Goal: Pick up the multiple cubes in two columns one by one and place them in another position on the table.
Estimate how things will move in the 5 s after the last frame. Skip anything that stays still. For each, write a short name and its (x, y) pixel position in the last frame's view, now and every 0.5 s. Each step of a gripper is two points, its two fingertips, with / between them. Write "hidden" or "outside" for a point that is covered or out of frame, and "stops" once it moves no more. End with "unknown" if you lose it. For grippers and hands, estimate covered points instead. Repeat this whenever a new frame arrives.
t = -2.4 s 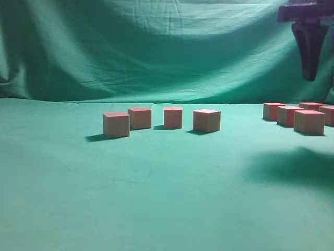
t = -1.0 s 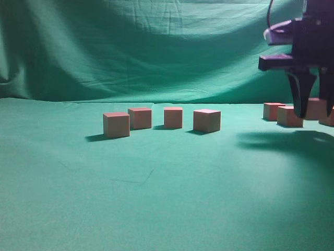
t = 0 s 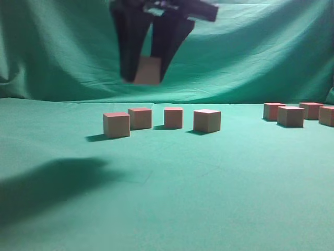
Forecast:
pink cube: (147, 71) (140, 93) (133, 116) (129, 129) stops
black two-finger gripper: (128, 81)/(158, 80) (125, 104)/(153, 101) (121, 127)/(147, 122) (115, 124)/(144, 118) (106, 87)/(145, 83) (96, 50)/(145, 48) (90, 28)/(146, 27) outside outside outside (333, 121)/(333, 119)

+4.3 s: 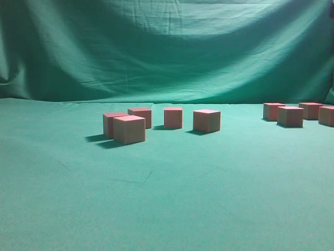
pink cube: hidden hidden hidden hidden (293, 75) (223, 95) (166, 117) (161, 131) stops
black two-finger gripper: outside (333, 120)/(333, 118) (333, 124)/(333, 121) (326, 93)/(333, 91) (285, 79)/(301, 76) (213, 100)/(233, 96) (154, 124)/(177, 118) (150, 138)/(173, 131) (147, 138)/(173, 131) (136, 130)/(186, 119) outside

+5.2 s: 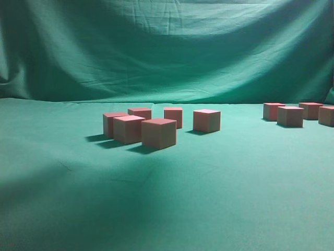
pink cube: (290, 116) (290, 116) (290, 116) (290, 116) (290, 112) (282, 87) (242, 74) (202, 61) (192, 93) (196, 132) (197, 138)
black two-finger gripper: outside (318, 29)/(333, 26) (285, 95)/(329, 90) (272, 114)/(310, 109) (272, 120)/(303, 115) (268, 95)/(290, 91) (224, 84)/(252, 79) (179, 73)/(215, 67) (170, 106)/(205, 100) (176, 144)/(206, 138) (178, 150)/(207, 143)

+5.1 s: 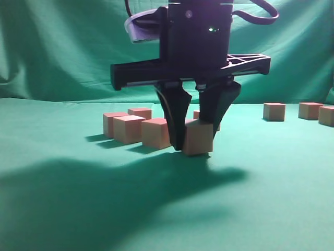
pink cube: (330, 116) (330, 116) (330, 116) (330, 116) (330, 116) (330, 116) (328, 103) (326, 83) (323, 51) (308, 12) (220, 49)
black two-finger gripper: (178, 150)/(207, 143) (164, 140)/(223, 126) (176, 85)/(236, 67) (220, 41)/(259, 28) (273, 63)/(296, 55) (327, 85)/(333, 83) (323, 94)/(333, 92) (318, 83)/(333, 80) (314, 55)/(333, 52) (297, 13)/(323, 9) (200, 59)/(239, 52)

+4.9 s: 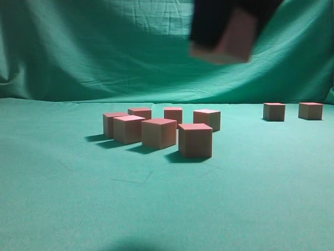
pink cube: (223, 36) (200, 115) (189, 138) (197, 154) stops
pink cube: (274, 112) (274, 112) (274, 112) (274, 112) (274, 112) (274, 112) (274, 112) (274, 112) (274, 112) (274, 112) (270, 99)
black two-finger gripper: (202, 46)/(243, 39) (185, 128)/(217, 118) (175, 152)/(206, 140) (183, 169)/(212, 155) (184, 173)/(220, 157) (189, 162)/(246, 133) (247, 88)/(285, 58) (268, 80)/(309, 67) (254, 94)/(294, 90) (253, 116)/(288, 113) (262, 104)/(279, 101)

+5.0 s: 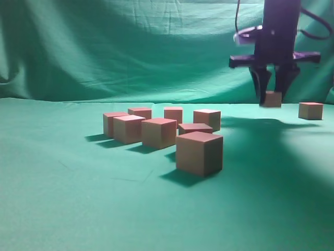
pink cube: (270, 99) (234, 55) (198, 12) (169, 44) (142, 100) (121, 146) (126, 150) (130, 153) (131, 155) (133, 157) (133, 157)
black two-finger gripper: (262, 104)/(279, 101) outside outside outside outside (107, 162)/(132, 146) (112, 166)/(135, 150) (109, 155)/(134, 139) (96, 123)/(128, 110) (83, 92)/(122, 81) (166, 49)/(207, 40)

